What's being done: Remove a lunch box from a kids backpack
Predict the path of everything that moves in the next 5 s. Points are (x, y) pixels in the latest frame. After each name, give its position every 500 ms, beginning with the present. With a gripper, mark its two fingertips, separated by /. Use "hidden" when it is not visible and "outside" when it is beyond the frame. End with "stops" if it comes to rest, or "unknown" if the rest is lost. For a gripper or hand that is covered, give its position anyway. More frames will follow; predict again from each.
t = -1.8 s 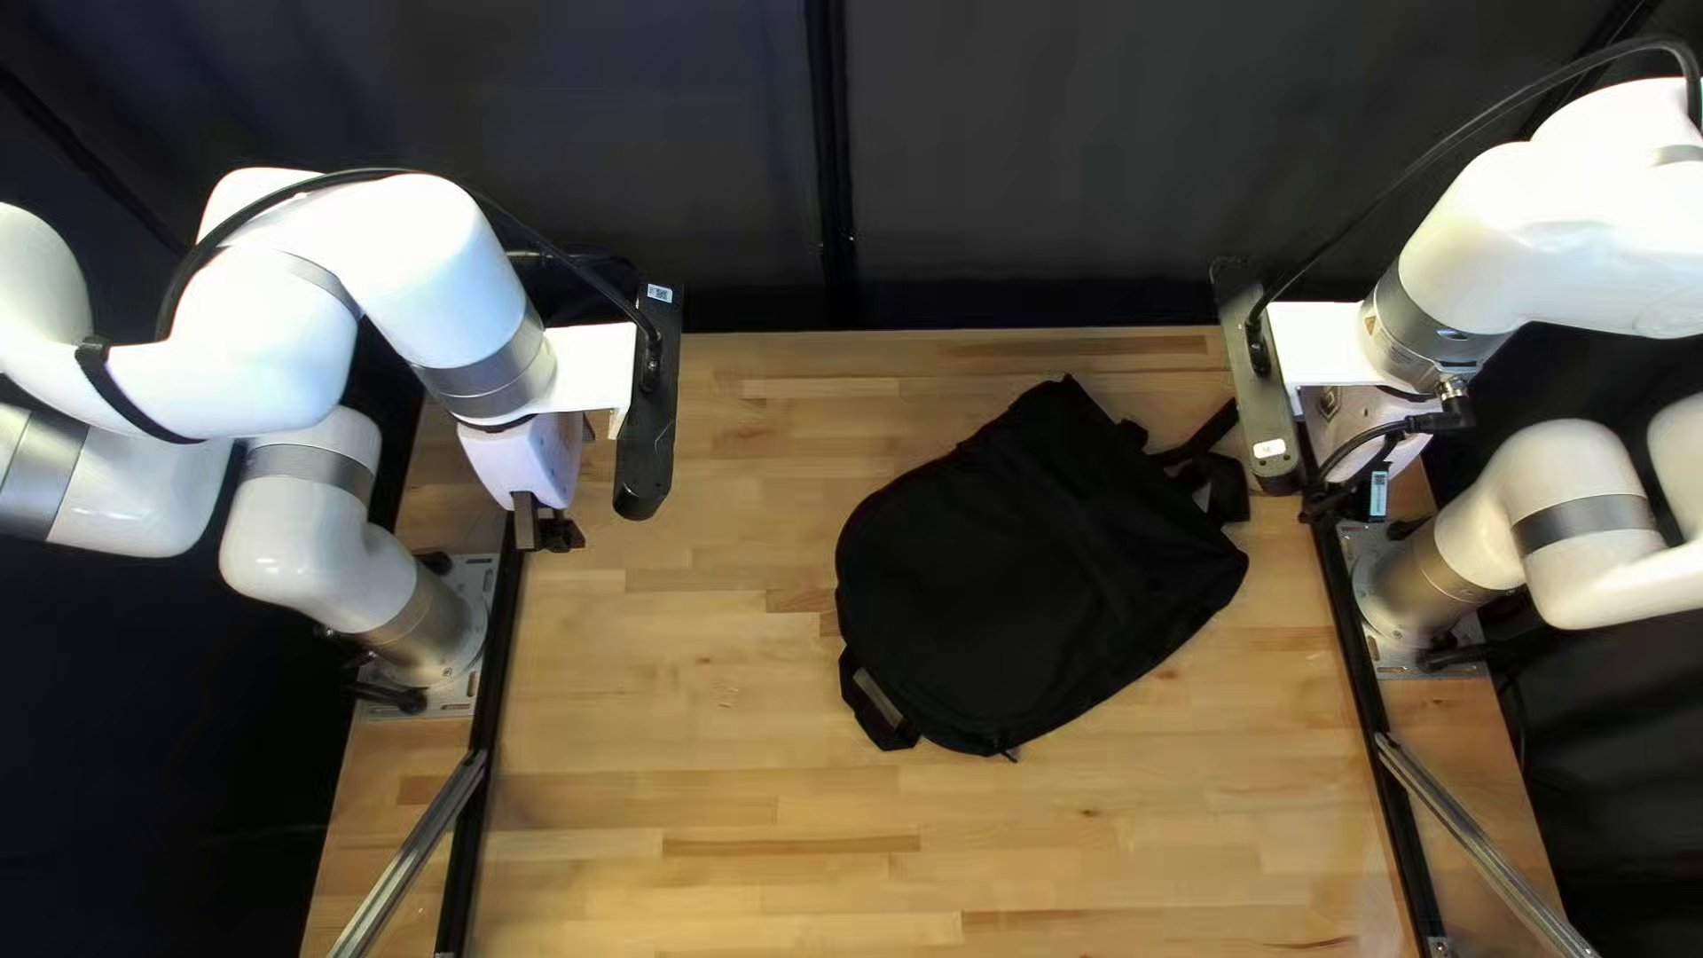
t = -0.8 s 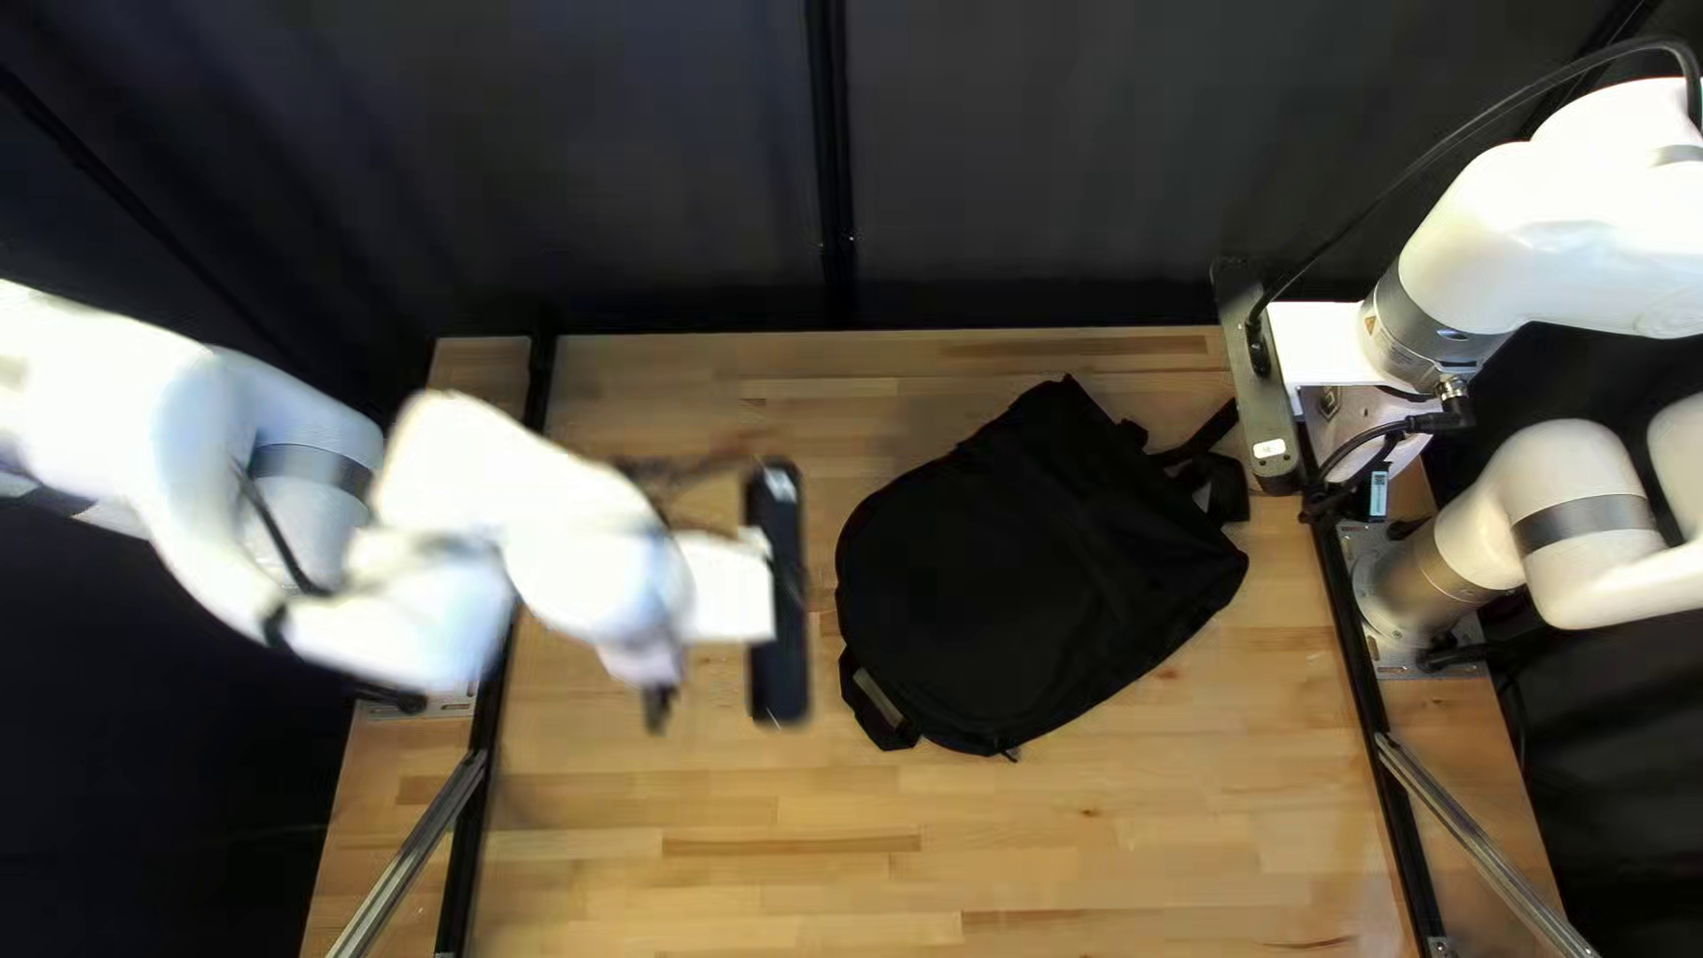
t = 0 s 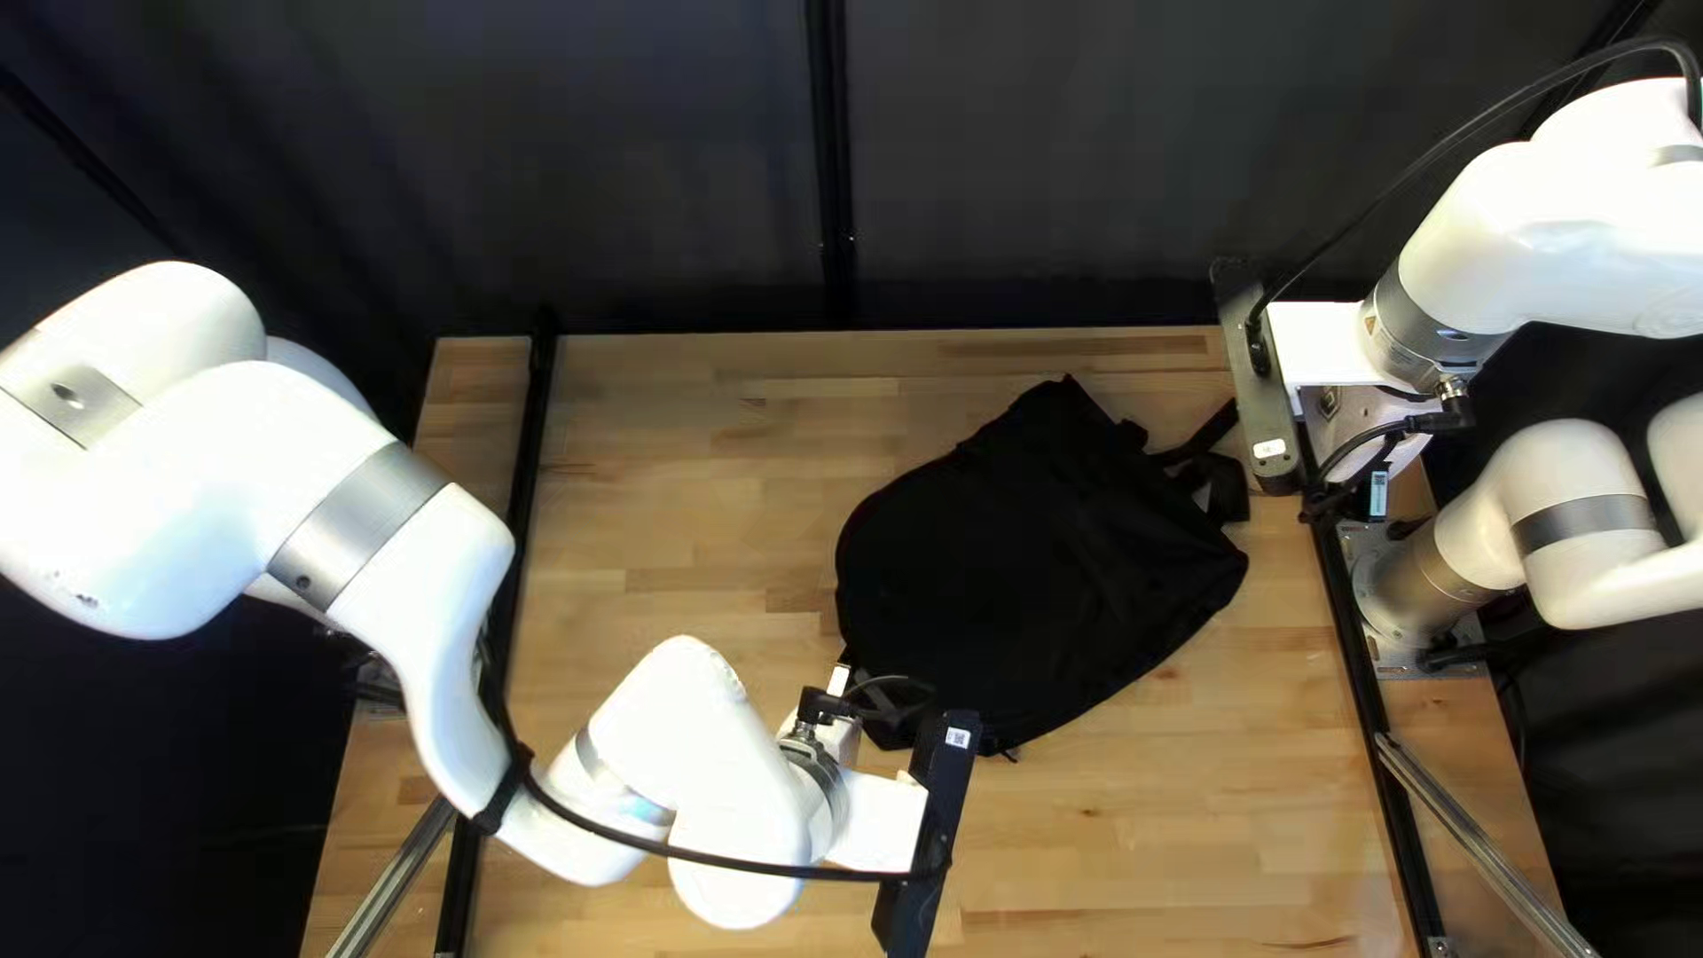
robot's left gripper: (846, 702)/(821, 805) (917, 756)/(863, 845) (989, 791)/(900, 826) (1030, 782)/(939, 797) (1039, 756)/(951, 773) (1043, 755)/(959, 777) (1035, 737)/(955, 764) (967, 738)/(967, 738) (959, 742)/(958, 743) (997, 750)/(915, 777) (974, 760)/(934, 772)

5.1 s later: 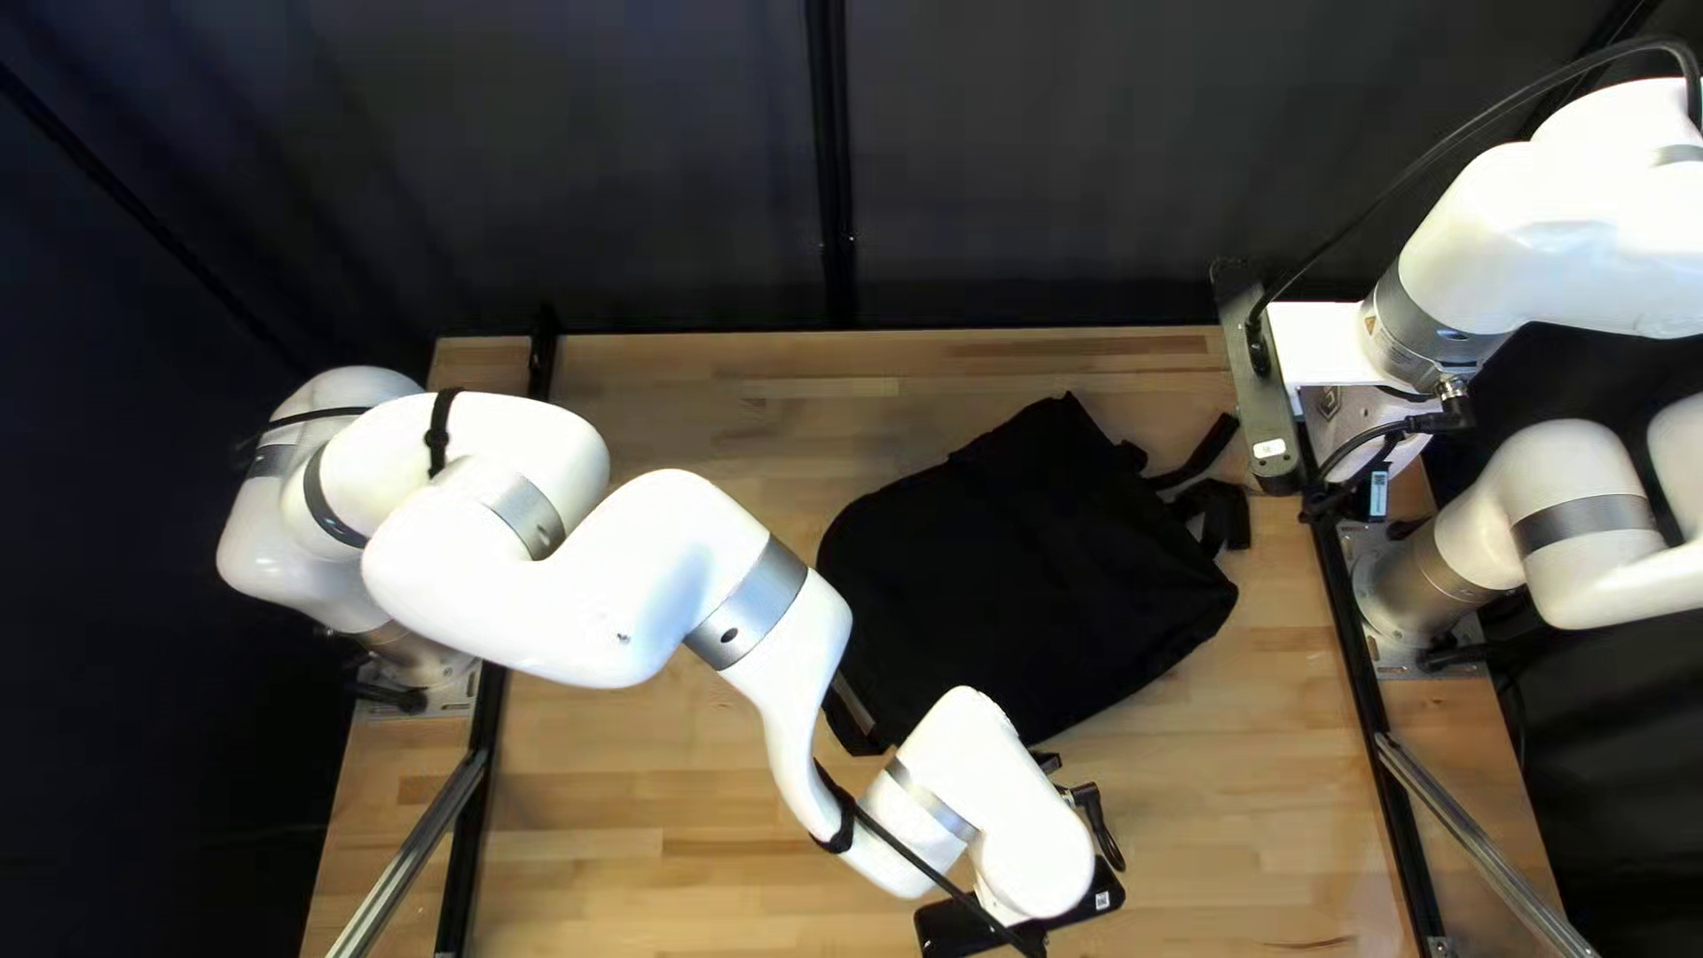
robot's left gripper: (959, 763)/(951, 766) (949, 770)/(949, 770) (948, 768)/(948, 768) (922, 773)/(922, 773) (920, 764)/(920, 764) (924, 764)/(924, 764) (926, 763)/(926, 763) (921, 757)/(921, 757) (914, 782)/(914, 782) stops
robot's right gripper: (1316, 510)/(1291, 413) (1316, 510)/(1291, 413) (1316, 510)/(1291, 413) (1316, 510)/(1291, 413) (1299, 516)/(1273, 418) (1252, 642)/(1194, 553) (1213, 701)/(1160, 612) stops

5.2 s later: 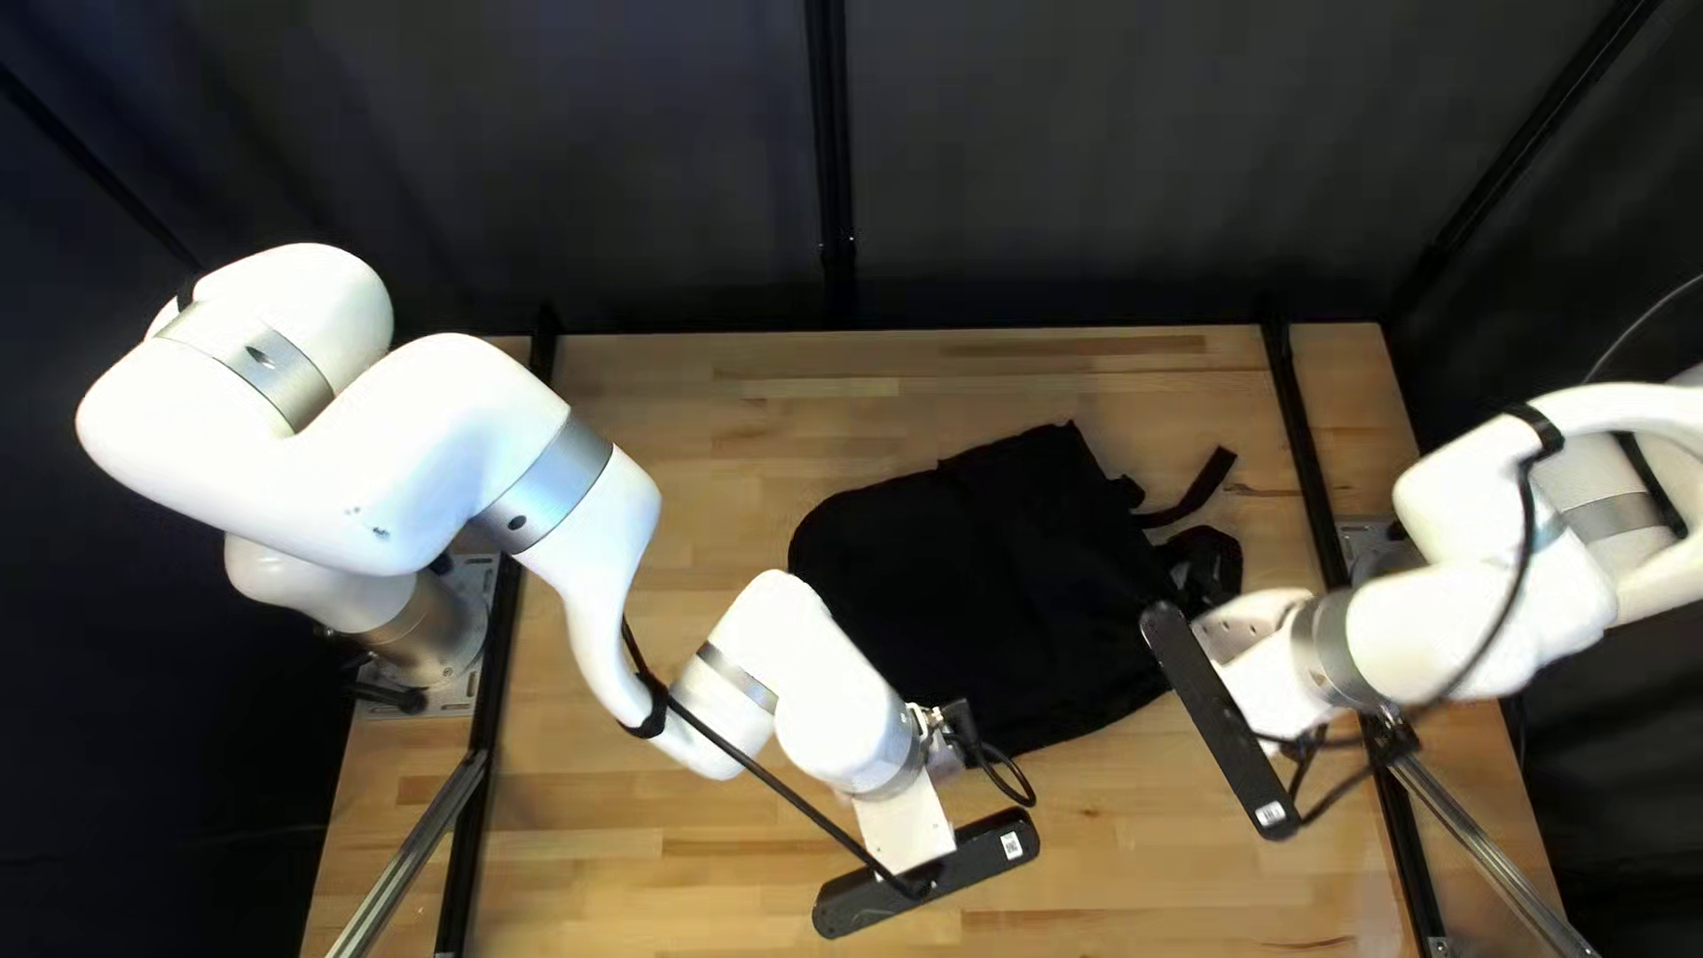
black backpack: (998, 596) (1006, 602) (1006, 604) (1009, 604) (1011, 602) (1024, 610) (1040, 614) (1043, 615) (1044, 616) (1048, 619) (1053, 627)
robot's left gripper: (915, 786)/(915, 786) (943, 793)/(943, 793) (950, 802)/(950, 802) (958, 802)/(958, 802) (964, 803)/(964, 803) (969, 784)/(969, 784) (948, 761)/(948, 761) (940, 759)/(940, 759) (914, 766)/(914, 766) (894, 762)/(894, 762) (881, 743)/(881, 743)
robot's right gripper: (1215, 709)/(1162, 621) (1179, 765)/(1133, 690) (1120, 749)/(1087, 676) (1075, 731)/(1052, 670) (1058, 687)/(1058, 687) (1070, 696)/(1070, 696) (1076, 701)/(1076, 701) (1078, 702)/(1078, 702) (1084, 704)/(1084, 704) (1087, 710)/(1087, 710) (1085, 724)/(1085, 724)

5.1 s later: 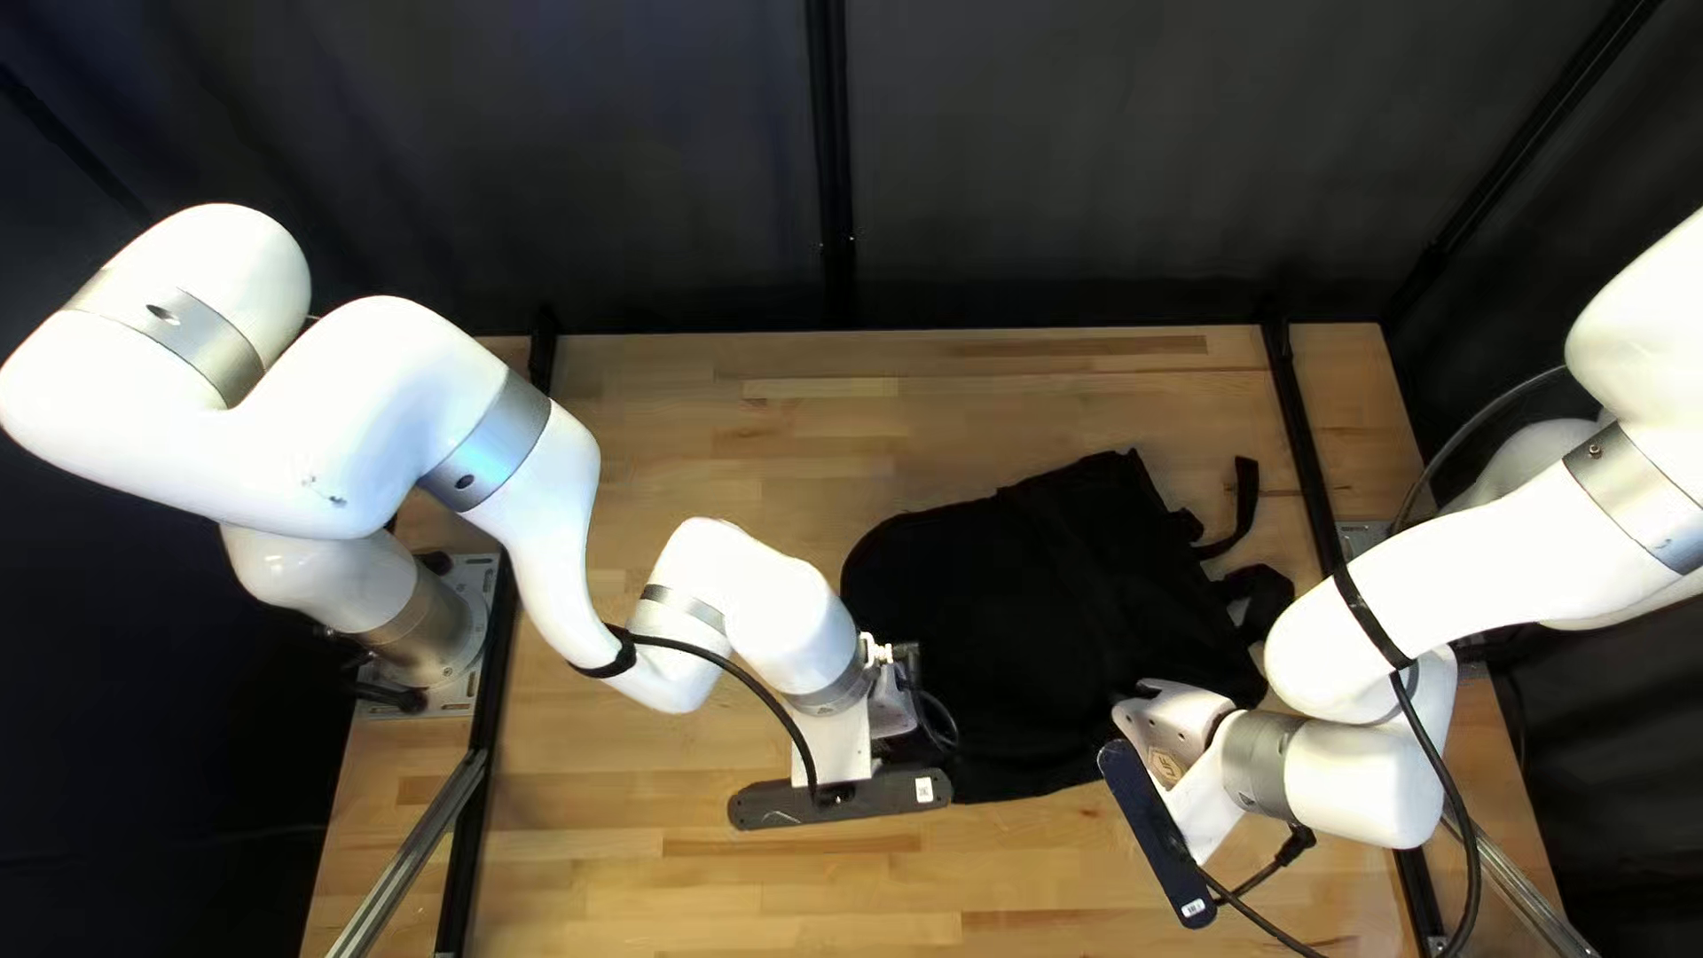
black backpack: (1054, 628) (1057, 633) (1059, 636) (1059, 636) (1060, 635) (1069, 630) (1077, 622) (1084, 609) (1086, 591) stops
robot's left gripper: (877, 740)/(877, 740) (864, 713)/(864, 713) (850, 689)/(850, 689) (846, 660)/(846, 660) (850, 638)/(850, 638) (850, 616)/(850, 616) (850, 609)/(850, 609) (863, 602)/(863, 602) (872, 629)/(872, 629) (875, 652)/(875, 652) (880, 687)/(880, 687)
robot's right gripper: (1085, 725)/(1085, 725) (1086, 731)/(1086, 731) (1086, 733)/(1086, 733) (1088, 732)/(1088, 732) (1091, 730)/(1091, 730) (1101, 721)/(1101, 721) (1117, 709)/(1117, 709) (1141, 690)/(1141, 690) (1195, 660)/(1130, 601) (1210, 613)/(1145, 549) (1189, 712)/(1142, 627)

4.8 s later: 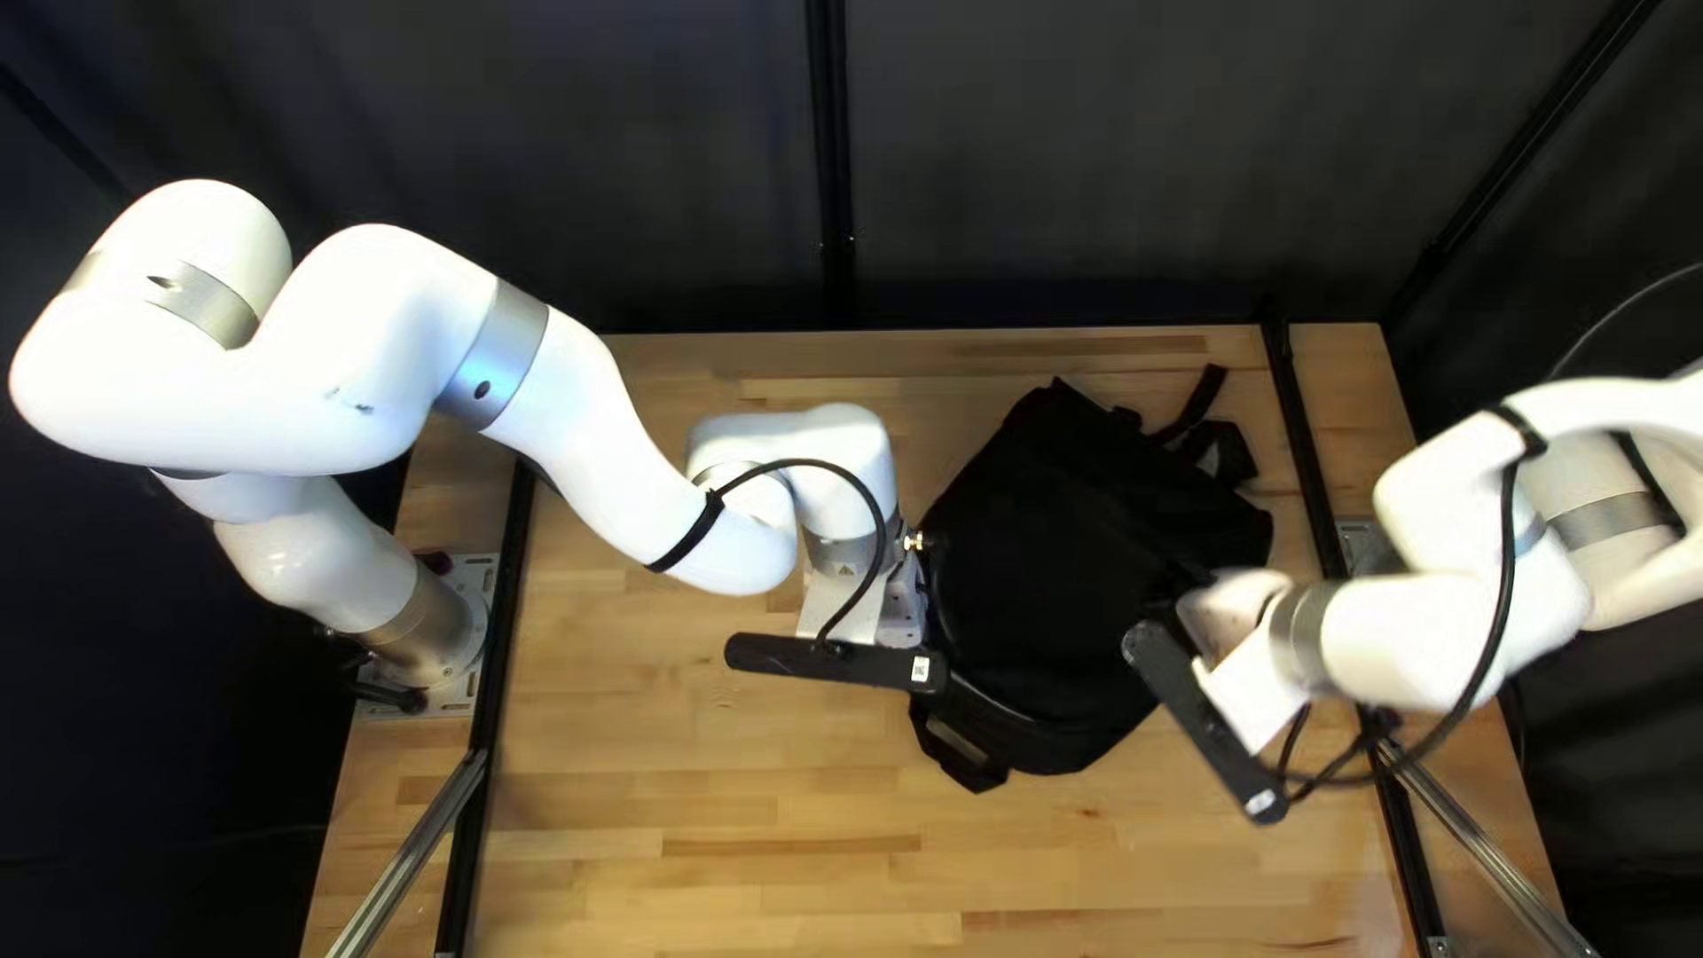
black backpack: (1086, 580) (1085, 597) (1080, 608) (1078, 615) (1078, 618) (1080, 624) (1079, 629) (1080, 634) (1088, 636) (1098, 638) (1106, 634)
robot's left gripper: (877, 666)/(877, 666) (885, 712)/(885, 712) (895, 747)/(895, 747) (896, 761)/(896, 761) (875, 723)/(875, 723) (874, 686)/(874, 686) (871, 661)/(871, 661) (882, 631)/(882, 631) (897, 608)/(897, 608) (925, 602)/(888, 599) (936, 615)/(846, 608)
robot's right gripper: (1210, 660)/(1149, 585) (1165, 761)/(1126, 673) (1120, 812)/(1096, 721) (1081, 746)/(1081, 746) (1083, 756)/(1083, 756) (1087, 764)/(1087, 764) (1085, 769)/(1085, 769) (1088, 777)/(1088, 777) (1085, 777)/(1085, 777) (1081, 773)/(1081, 773) (1085, 762)/(1085, 762)

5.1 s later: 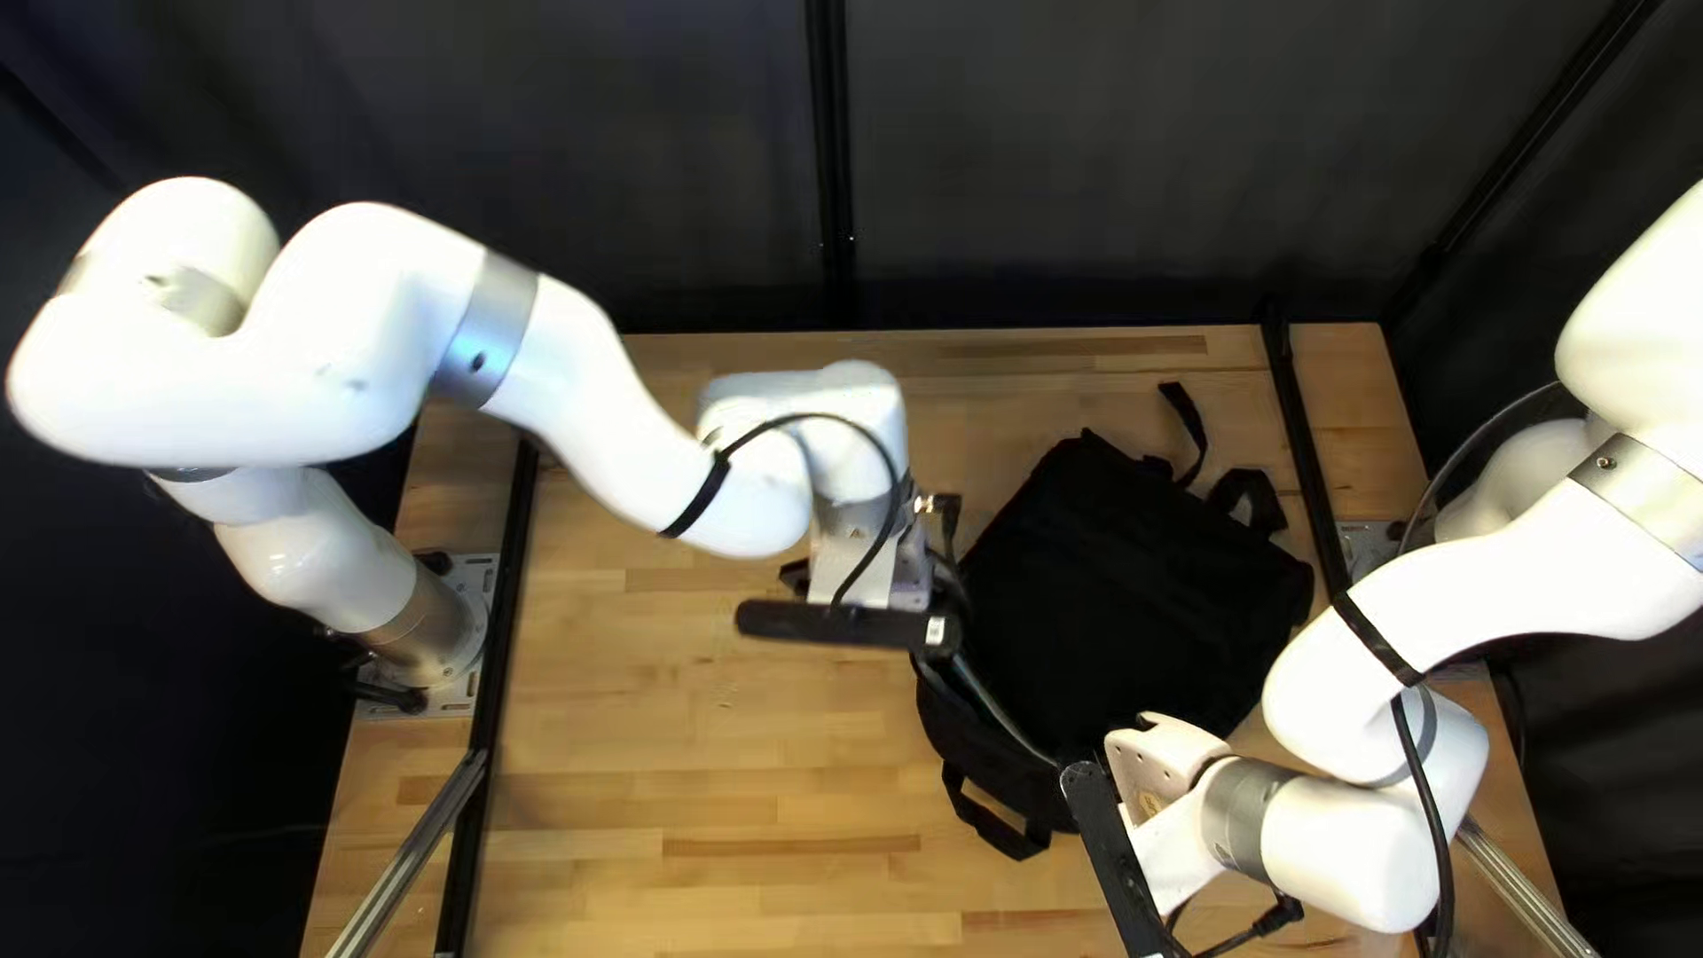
robot's left gripper: (924, 632)/(831, 626) (866, 689)/(769, 686) (853, 699)/(752, 718) (847, 713)/(745, 735) (856, 723)/(754, 742) (884, 720)/(782, 735) (917, 707)/(820, 718) (945, 685)/(856, 701) (944, 682)/(865, 719) (954, 707)/(881, 748) (959, 732)/(885, 773)
robot's right gripper: (1085, 755)/(1085, 755) (1097, 778)/(1060, 693) (1096, 788)/(1059, 700) (1058, 706)/(1058, 706) (1081, 659)/(1081, 659) (1105, 556)/(1105, 556) (1142, 490)/(1142, 490) stops

